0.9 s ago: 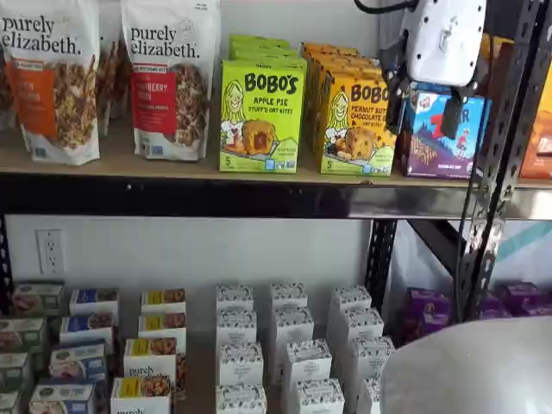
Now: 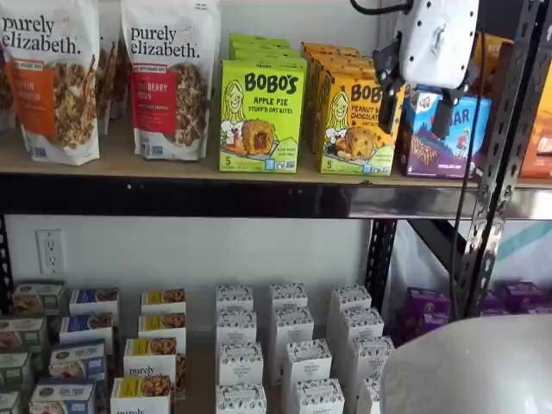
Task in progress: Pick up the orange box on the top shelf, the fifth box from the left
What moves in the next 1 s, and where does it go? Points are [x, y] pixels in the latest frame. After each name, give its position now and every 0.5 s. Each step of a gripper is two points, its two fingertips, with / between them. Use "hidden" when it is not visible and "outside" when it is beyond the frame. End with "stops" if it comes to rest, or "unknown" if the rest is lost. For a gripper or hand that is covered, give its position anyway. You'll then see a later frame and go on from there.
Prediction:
robot gripper: [386, 129]/[439, 135] [375, 119]/[426, 122] [365, 108]/[411, 116]

